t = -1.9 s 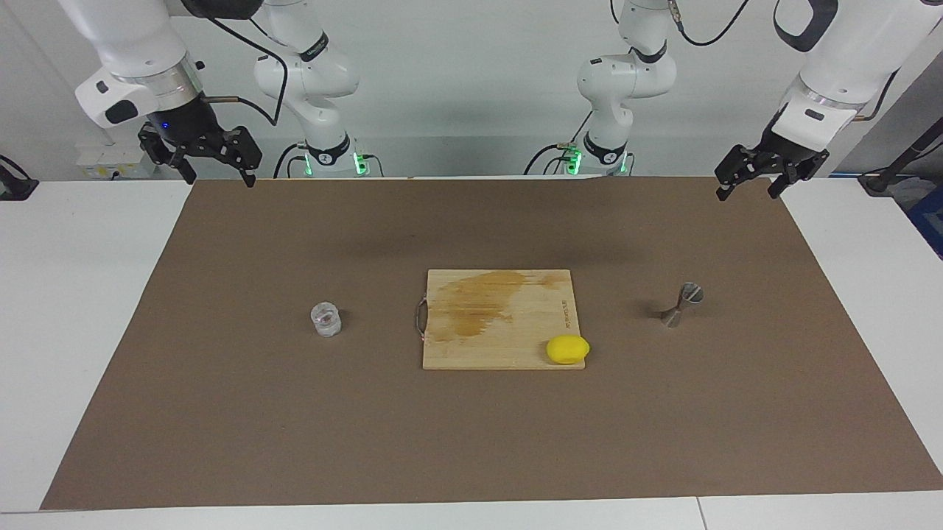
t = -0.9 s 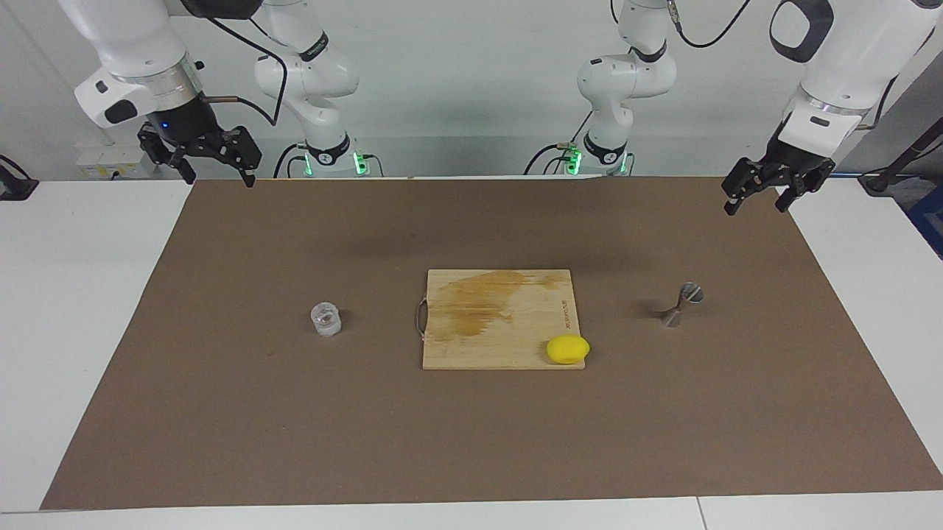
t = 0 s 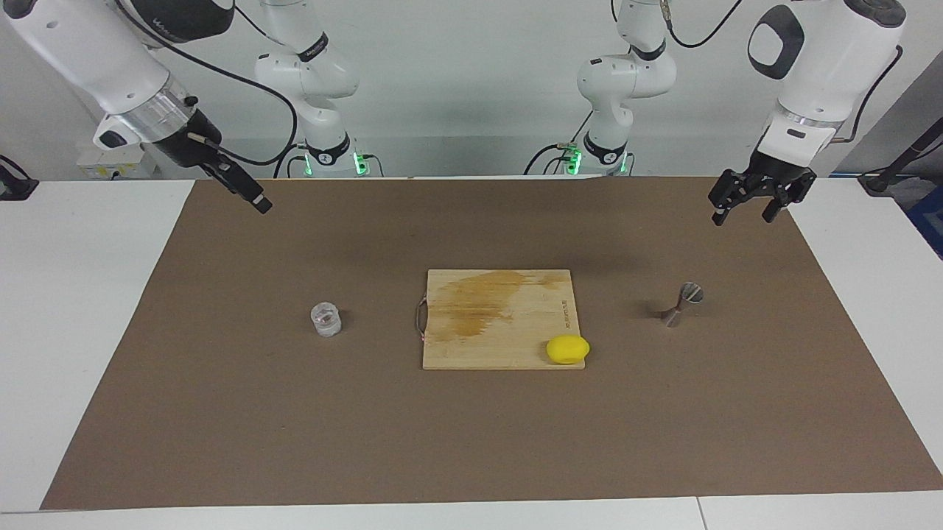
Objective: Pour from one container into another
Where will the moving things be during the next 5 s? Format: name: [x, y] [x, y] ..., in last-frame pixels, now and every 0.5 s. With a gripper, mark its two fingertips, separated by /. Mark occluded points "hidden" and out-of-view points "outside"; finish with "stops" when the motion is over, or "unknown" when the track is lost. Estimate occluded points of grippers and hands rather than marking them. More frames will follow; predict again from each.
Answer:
left gripper: [261, 202]/[267, 212] [264, 205]/[266, 233] [269, 219]/[264, 260] [281, 252]/[274, 295] [295, 279]/[288, 322] [308, 293]/[299, 336] [318, 295]/[310, 338] [320, 294]/[312, 337] stops
right gripper: [718, 224]/[768, 221] [720, 220]/[769, 220] [725, 225]/[773, 232] [719, 241]/[765, 257] [712, 243]/[753, 269] [708, 236]/[738, 275] [697, 243]/[718, 288] [705, 252]/[730, 297] [701, 259]/[723, 303] [687, 263]/[709, 305] [676, 266]/[698, 306]

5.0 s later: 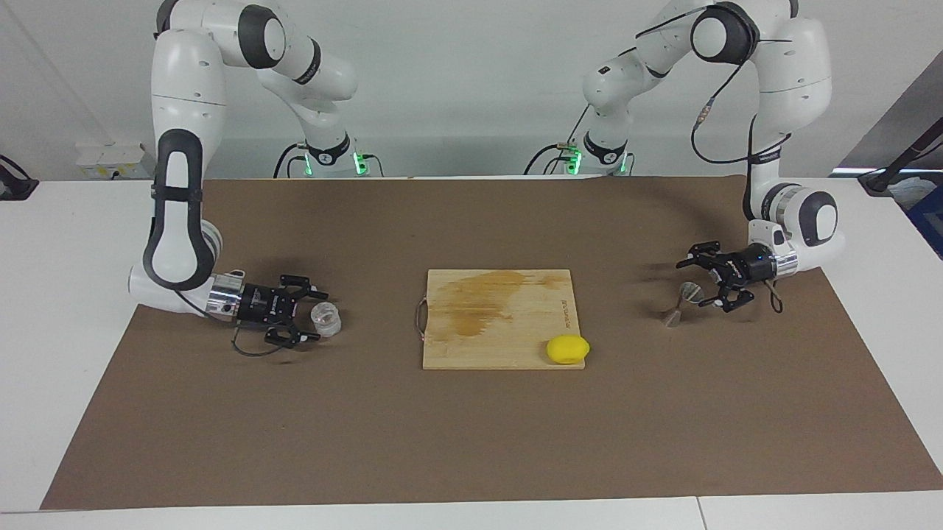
small clear glass: [326, 319] [326, 319] [326, 319] [326, 319] [326, 319] [327, 316] [327, 315] [322, 316] [312, 304] [320, 285] [352, 274]
metal jigger: [682, 305] [682, 305] [682, 305] [682, 305] [682, 305] [680, 305] [674, 305] [666, 297] [635, 277] [587, 269] [534, 280]
left gripper: [327, 296]/[320, 337] [330, 295]/[322, 336] [332, 295]/[325, 336] [334, 296]/[327, 335] [334, 299]/[328, 333] [336, 302]/[332, 330] [335, 303]/[332, 329] [329, 303]/[326, 330] [319, 291]/[317, 319] [326, 273]/[325, 300] [358, 263]/[358, 289]
right gripper: [676, 266]/[698, 306] [677, 269]/[701, 308] [678, 272]/[704, 310] [677, 274]/[704, 312] [676, 280]/[699, 309] [677, 284]/[692, 306] [672, 283]/[687, 305] [664, 276]/[678, 298] [635, 255]/[646, 277] [587, 245]/[596, 270] [533, 256]/[542, 281]

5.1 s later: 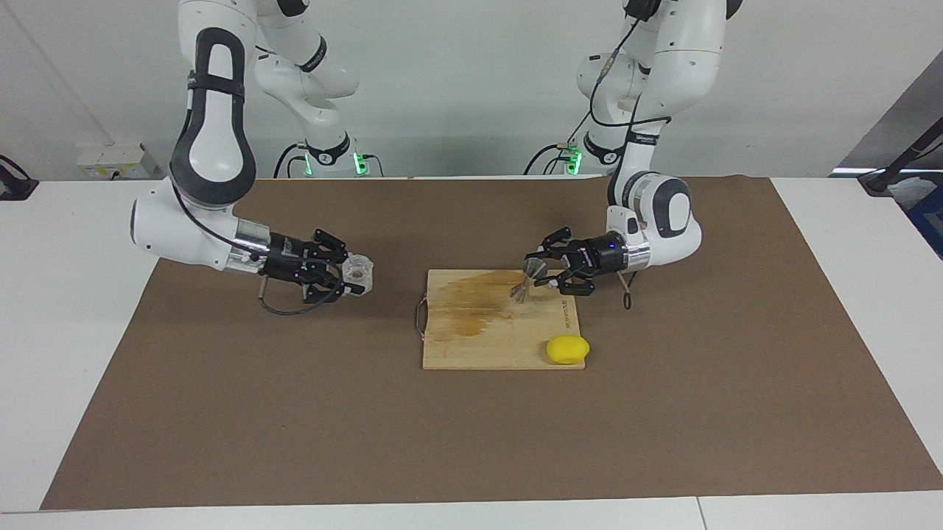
small clear glass: [357, 274] [373, 285] [370, 286] [378, 278] [396, 274] [423, 272] [440, 268] [447, 268] [455, 267] stops
metal jigger: [528, 281] [490, 285] [475, 291] [476, 295] stops
left gripper: [362, 262]/[362, 289] [377, 273]/[376, 299] [376, 274]/[374, 302] [384, 264]/[384, 294] [402, 261]/[401, 289] [429, 261]/[428, 287] [444, 258]/[444, 284] [451, 258]/[450, 284] [460, 256]/[458, 282] stops
right gripper: [526, 258]/[535, 283] [484, 262]/[495, 285] [468, 266]/[480, 290] [467, 270]/[481, 292] [470, 273]/[482, 295] [470, 272]/[485, 298] [470, 268]/[493, 304] [481, 269]/[505, 306] [515, 270]/[537, 306] [558, 261]/[579, 295] [602, 247]/[620, 279]

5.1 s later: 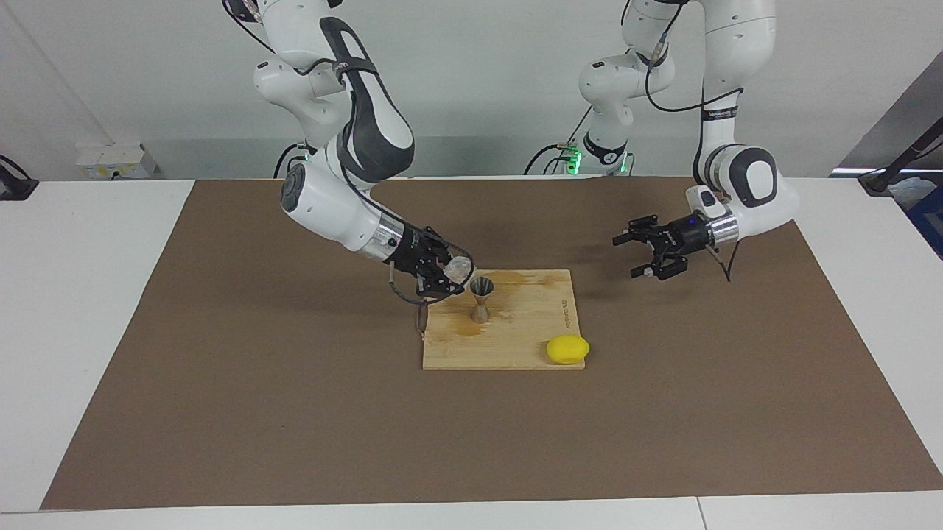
right gripper: [613, 243]/[631, 275] [663, 215]/[678, 251] [702, 193]/[723, 232] [718, 169]/[748, 209] [721, 164]/[762, 199] [723, 168]/[771, 194] [727, 168]/[779, 184] [727, 166]/[778, 173] [729, 168]/[779, 173] [738, 186]/[788, 186] [744, 198]/[795, 197]

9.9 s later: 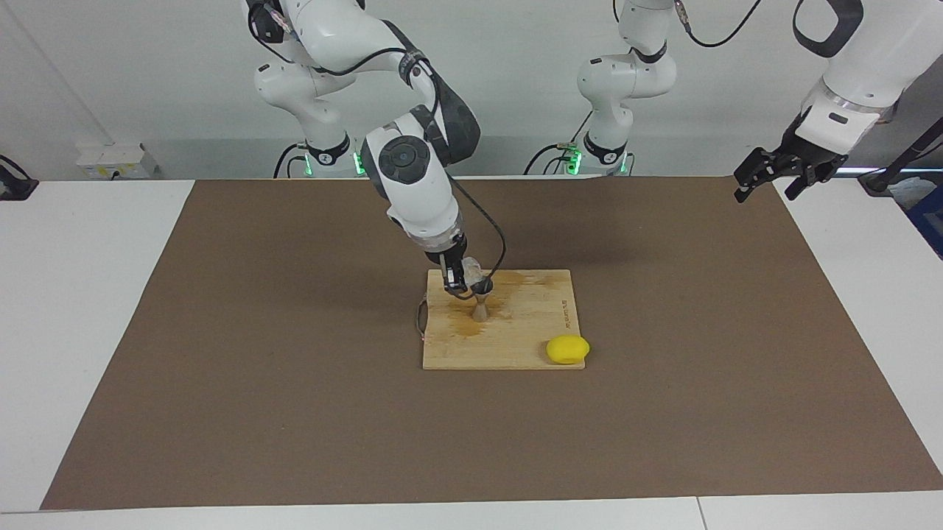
small clear glass: [470, 271] [471, 271] [471, 273] [459, 278] [428, 287] [391, 297] [357, 307] [330, 317] stops
left gripper: [476, 268]/[463, 292] [477, 268]/[464, 292] [476, 267]/[466, 292] [465, 269]/[458, 296] [435, 277]/[431, 304] [398, 286]/[395, 313] [365, 295]/[362, 322] [337, 303]/[335, 331] stops

